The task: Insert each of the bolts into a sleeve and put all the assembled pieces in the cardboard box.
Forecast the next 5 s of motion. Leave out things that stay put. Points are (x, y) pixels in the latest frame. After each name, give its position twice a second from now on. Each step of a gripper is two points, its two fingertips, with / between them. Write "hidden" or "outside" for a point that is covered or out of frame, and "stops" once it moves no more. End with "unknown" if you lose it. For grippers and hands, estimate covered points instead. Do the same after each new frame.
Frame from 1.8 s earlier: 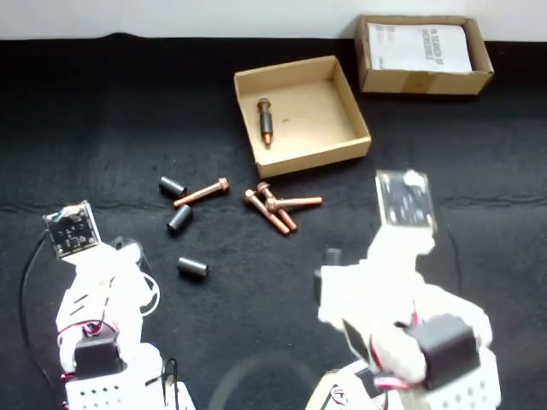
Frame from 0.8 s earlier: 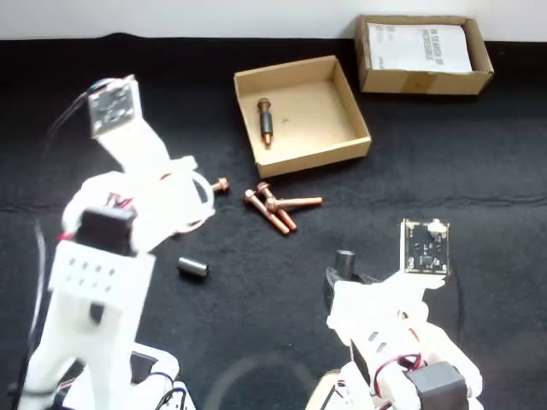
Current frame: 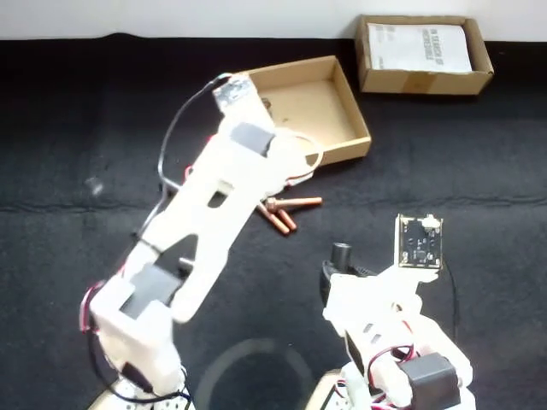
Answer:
copper bolt: (294, 203) (294, 203) (294, 203) (293, 198) (295, 201) (306, 221) (317, 238) hidden hidden (300, 204) (299, 204)
copper bolt: (267, 212) (267, 212) (267, 212) (260, 218) (256, 221) stops
left gripper: (264, 177)/(282, 180) (273, 191)/(302, 191) (279, 203)/(300, 195) (282, 202)/(301, 194) (285, 199)/(303, 190) (297, 210)/(318, 201) (313, 239)/(333, 237) (307, 242)/(322, 243) (291, 220)/(306, 218) (276, 198)/(289, 194) (277, 198)/(290, 193)

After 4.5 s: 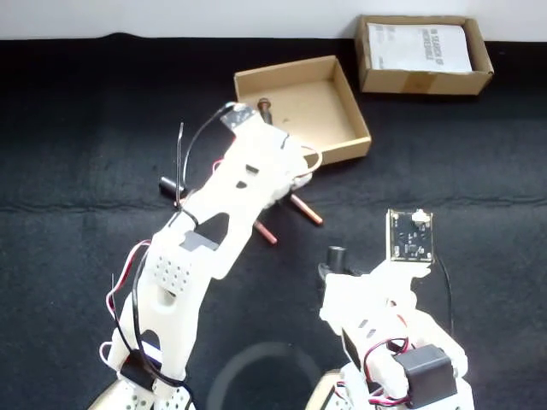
copper bolt: (300, 204) (299, 204) (298, 204) (297, 204) (289, 209) (275, 213) (265, 193) (251, 170) (232, 156) (200, 192) (195, 201)
black sleeve: (336, 260) (336, 260) (336, 260) (336, 260) (335, 254) (326, 218) (323, 192) (325, 181) (328, 179) stops
left gripper: (276, 198)/(289, 194) (277, 198)/(290, 193) (278, 199)/(292, 191) (279, 199)/(292, 190) (278, 197)/(290, 192) (269, 196)/(281, 194) (261, 177)/(273, 177) (249, 153)/(262, 155) (231, 141)/(245, 145) (193, 186)/(211, 189) (185, 197)/(207, 202)
right gripper: (324, 266)/(345, 270) (324, 266)/(345, 270) (324, 266)/(345, 270) (324, 266)/(345, 270) (323, 260)/(344, 264) (314, 223)/(335, 223) (311, 194)/(333, 194) (312, 182)/(335, 182) (315, 180)/(339, 180) stops

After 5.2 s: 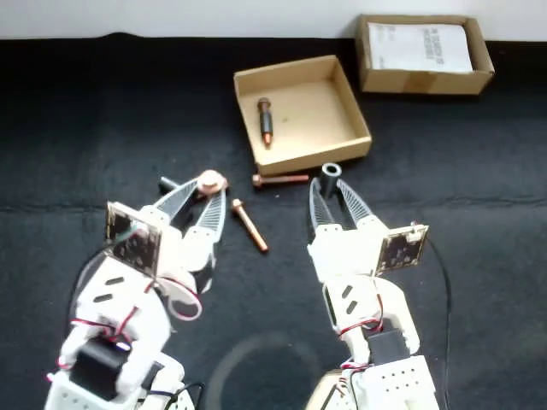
copper bolt: (209, 187) (271, 190) (309, 172) (319, 137) (322, 122) (335, 123) (340, 128) (338, 132) (337, 137) (336, 148) (330, 161)
left gripper: (200, 181)/(222, 187) (257, 179)/(280, 192) (297, 160)/(320, 178) (309, 129)/(331, 141) (311, 112)/(333, 125) (326, 114)/(346, 126) (332, 120)/(352, 131) (331, 124)/(350, 135) (329, 128)/(349, 140) (329, 141)/(347, 151) (319, 156)/(336, 165)

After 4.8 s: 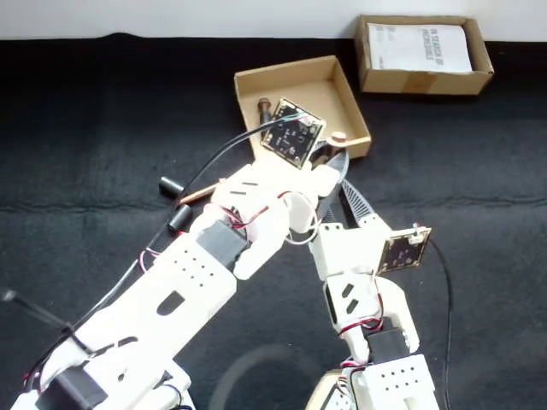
copper bolt: (334, 151) (323, 175) (326, 182) (328, 184) (329, 163) (322, 135) (309, 116) (298, 115) (294, 120) (289, 125) (280, 126)
black sleeve: hidden (321, 182) (324, 186) (326, 188) (328, 166) (322, 135) (315, 116) hidden hidden (287, 125) (280, 125)
left gripper: (327, 143)/(345, 152) (307, 174)/(321, 184) (273, 158)/(285, 162) (201, 151)/(209, 151) (186, 197)/(193, 197) (183, 214)/(191, 213) (171, 204)/(178, 203) (161, 201)/(168, 200) (161, 201)/(168, 200) (161, 201)/(168, 200) (153, 200)/(160, 199)
right gripper: (320, 180)/(343, 179) (306, 183)/(327, 181) (308, 182)/(332, 184) (311, 183)/(337, 186) (312, 164)/(339, 164) (307, 138)/(332, 138) (297, 119)/(319, 121) (288, 116)/(308, 118) (284, 120)/(303, 121) (279, 123)/(298, 124) (271, 122)/(294, 123)

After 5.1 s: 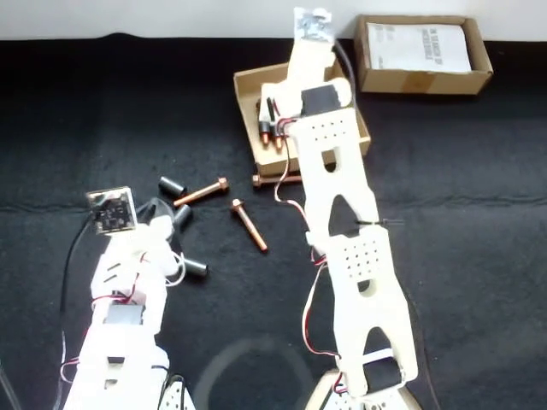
left gripper: (151, 200)/(158, 199) (62, 206)/(69, 204) (32, 214)/(39, 211) (7, 220)/(15, 216) outside outside outside outside outside outside outside
right gripper: (269, 122)/(293, 122) (273, 120)/(296, 120) (228, 160)/(249, 153) (191, 201)/(211, 187) (190, 243)/(208, 225) (185, 268)/(202, 248) (183, 274)/(198, 254) (184, 275)/(197, 257) (185, 276)/(195, 260) (175, 262)/(185, 247) (172, 213)/(184, 198)

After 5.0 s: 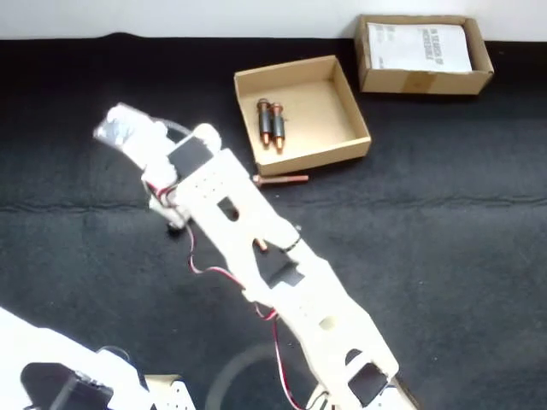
copper bolt: (250, 225) (250, 225) (250, 225) (250, 225) (250, 225) (250, 225) (250, 225) (250, 225) (245, 224) (231, 214) (222, 172)
left gripper: outside (42, 281)/(68, 278) (113, 246)/(140, 242) (174, 218)/(204, 212) (196, 218)/(236, 203) (217, 210)/(255, 196) (221, 218)/(258, 208) (227, 223)/(256, 219) (234, 218)/(249, 214) (224, 206)/(237, 204) (216, 159)/(229, 159)
right gripper: (172, 213)/(184, 198) (196, 162)/(210, 149) (242, 224)/(258, 212) (283, 273)/(301, 263) (307, 274)/(326, 266) (315, 278)/(334, 271) (316, 279)/(335, 272) (323, 276)/(342, 270) (325, 275)/(344, 269) (320, 257)/(340, 253) (304, 234)/(325, 230)

